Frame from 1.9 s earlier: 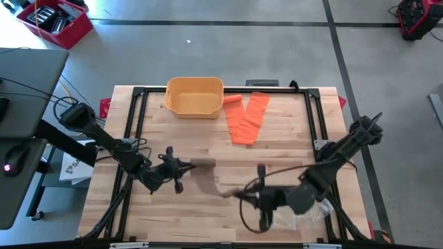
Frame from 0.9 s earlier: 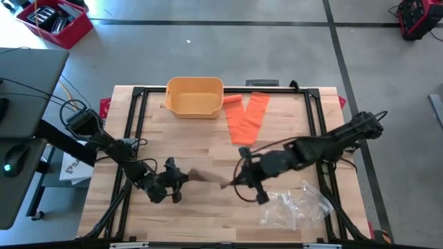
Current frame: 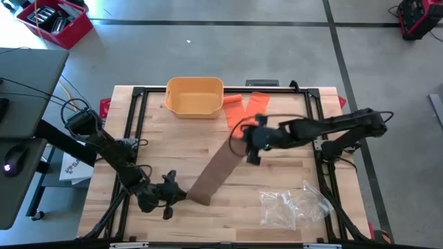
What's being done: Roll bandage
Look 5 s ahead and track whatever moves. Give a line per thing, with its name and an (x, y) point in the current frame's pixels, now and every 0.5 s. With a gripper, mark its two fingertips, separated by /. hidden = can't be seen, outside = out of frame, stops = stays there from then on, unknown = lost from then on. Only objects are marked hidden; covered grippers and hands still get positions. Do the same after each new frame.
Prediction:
brown bandage: (216, 173) (210, 177) (210, 180) (210, 183) (211, 187) (213, 194) (204, 174) (195, 154) (199, 160) (203, 167) (207, 174)
robot's left gripper: (190, 196)/(190, 197) (185, 183)/(185, 183) (186, 193)/(186, 194) (189, 198)/(189, 199) (196, 197)/(196, 197) (198, 188)/(198, 189) (192, 152)/(192, 152) (186, 149)/(187, 149) (184, 148)/(185, 149) (188, 155)/(188, 155) (197, 181)/(197, 181)
robot's right gripper: (241, 140)/(241, 140) (244, 160)/(244, 160) (251, 128)/(251, 128) (240, 137)/(240, 137) (234, 157)/(235, 151) (236, 182)/(236, 174) (227, 204)/(226, 196) (205, 182)/(204, 176) (209, 184)/(209, 183) (221, 211)/(221, 210) (215, 159)/(215, 159)

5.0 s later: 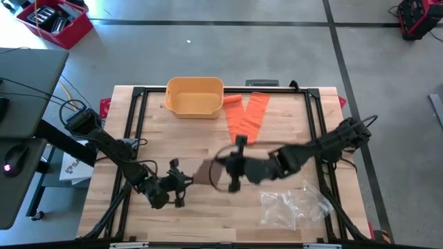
brown bandage: (207, 174) (207, 179) (208, 181) (208, 175) (204, 164) (201, 159) (204, 165) (210, 180) (210, 185) (212, 183) (213, 181)
robot's left gripper: (197, 181)/(197, 181) (193, 189)/(193, 190) (194, 191)/(194, 191) (201, 180)/(201, 181) (197, 160)/(197, 160) (194, 158)/(194, 159) (196, 165)/(196, 166) (201, 188)/(201, 188) (201, 190)/(201, 191) (203, 185)/(203, 186) (203, 185)/(203, 186)
robot's right gripper: (215, 159)/(215, 159) (221, 156)/(221, 156) (222, 174)/(222, 169) (228, 188)/(228, 182) (216, 186)/(216, 180) (206, 177)/(206, 174) (208, 177)/(208, 177) (210, 159)/(210, 159) (213, 170)/(213, 167) (221, 175)/(222, 168) (219, 169)/(221, 162)

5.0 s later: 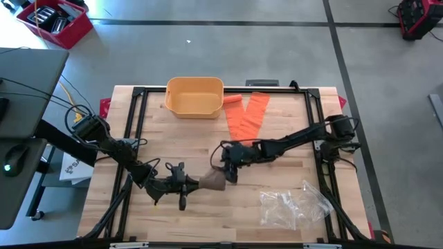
brown bandage: (213, 181) (213, 180) (213, 179) (213, 180) (212, 185) (211, 184) (206, 164) (206, 163) (206, 173) stops
robot's left gripper: (203, 185)/(203, 186) (203, 186)/(203, 186) (203, 186)/(203, 187) (203, 186)/(203, 187) (203, 186)/(203, 187) (202, 186)/(202, 186) (199, 167)/(199, 167) (198, 167)/(198, 167) (200, 175)/(200, 175) stops
robot's right gripper: (219, 169)/(221, 162) (217, 165)/(219, 156) (214, 161)/(217, 151) (216, 164)/(217, 156) (215, 160)/(217, 152) (231, 167)/(234, 155) (231, 194)/(232, 181) (221, 178)/(224, 166) (211, 169)/(215, 158) (209, 179)/(212, 166) (210, 168)/(210, 167)

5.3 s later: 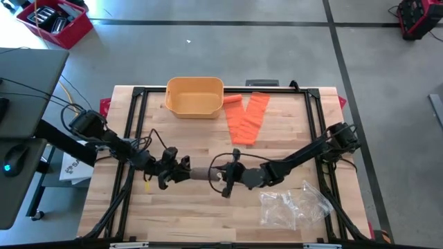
brown bandage: (204, 174) (206, 170) (207, 170) (208, 171) (210, 171) (214, 174) (216, 178) (217, 184) (217, 189) (217, 191) (217, 193)
robot's left gripper: (197, 175)/(197, 175) (197, 169)/(197, 169) (197, 166)/(197, 167) (200, 170)/(200, 170) (203, 173)/(203, 173) (205, 173)/(205, 174) (210, 182)/(210, 183) (213, 186)/(213, 186) (212, 189)/(212, 190) (211, 191)/(211, 192) (210, 194)/(210, 195)
robot's right gripper: (211, 169)/(211, 169) (213, 184)/(213, 184) (208, 173)/(208, 173) (210, 176)/(211, 173) (214, 181)/(217, 175) (226, 188)/(228, 182) (216, 189)/(216, 180) (218, 189)/(218, 175) (217, 195)/(216, 187) (217, 192)/(216, 186) (216, 198)/(215, 191)

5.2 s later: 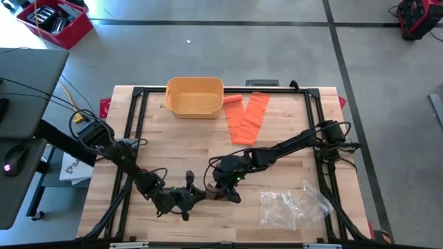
brown bandage: (217, 194) hidden hidden hidden hidden (207, 179) stops
clear plastic bag: (278, 210) (278, 210) (278, 210) (278, 210) (278, 210) (278, 210) (262, 203) (245, 198) (244, 187) (242, 176) (237, 170)
robot's left gripper: (210, 194)/(210, 195) (200, 181)/(199, 187) (187, 173)/(188, 179) (187, 179)/(188, 185) (186, 182)/(187, 188) (190, 186)/(190, 192) (190, 188)/(190, 194) (190, 188)/(190, 194) (191, 186)/(192, 192) (195, 181)/(195, 187) (195, 181)/(195, 188)
robot's right gripper: (215, 199)/(214, 194) (216, 190)/(216, 188) (207, 183)/(206, 178) (206, 184)/(205, 173) (234, 189)/(232, 178) (271, 231)/(273, 218) (246, 204)/(249, 193) (233, 209)/(232, 197) (263, 186)/(267, 177) (264, 198)/(263, 187) (245, 186)/(247, 175)

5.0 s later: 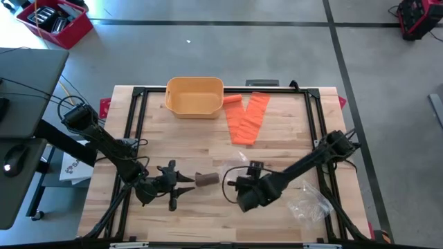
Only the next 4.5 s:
clear plastic bag: (237, 170) (232, 171) (227, 172) (221, 167) (215, 151) (208, 147) (208, 146) (210, 145) (208, 147) (204, 148)
robot's left gripper: (195, 181)/(195, 188) (195, 181)/(195, 188) (195, 180)/(196, 186) (204, 165)/(205, 172) (211, 147)/(213, 153) (211, 149)/(213, 156) (208, 147)/(209, 154) (207, 148)/(208, 155) (203, 151)/(203, 151) (197, 148)/(197, 148)
robot's right gripper: (245, 186)/(247, 175) (250, 183)/(248, 174) (245, 175)/(245, 174) (230, 170)/(231, 170) (226, 144)/(226, 144) (219, 150)/(219, 150) (216, 154)/(216, 154) (213, 157)/(213, 157) (212, 159)/(212, 159) (213, 175)/(213, 167)

